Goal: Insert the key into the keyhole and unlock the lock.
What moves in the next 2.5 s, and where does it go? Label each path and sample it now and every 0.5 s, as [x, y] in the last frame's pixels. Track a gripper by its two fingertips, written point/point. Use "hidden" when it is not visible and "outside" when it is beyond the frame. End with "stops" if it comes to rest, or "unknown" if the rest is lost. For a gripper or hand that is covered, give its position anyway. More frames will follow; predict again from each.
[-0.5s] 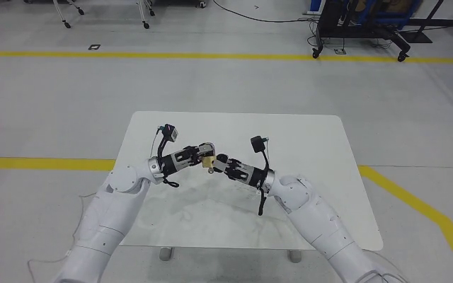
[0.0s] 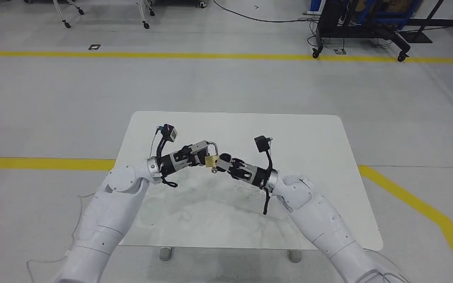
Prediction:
brass padlock: [212, 157] [246, 152] [242, 175] hidden [236, 189] [236, 189]
small silver key: [214, 169] hidden hidden hidden [243, 196] [243, 196]
robot's left gripper: [208, 155]/[205, 142] [204, 149]/[199, 137] [203, 150]/[198, 136] [203, 150]/[197, 135] [203, 150]/[195, 133] [196, 142]/[191, 132]
robot's right gripper: [216, 160]/[216, 160] [249, 156]/[249, 156] [246, 178]/[246, 178] [239, 181]/[248, 170] [243, 170]/[269, 144] [247, 164]/[274, 140]

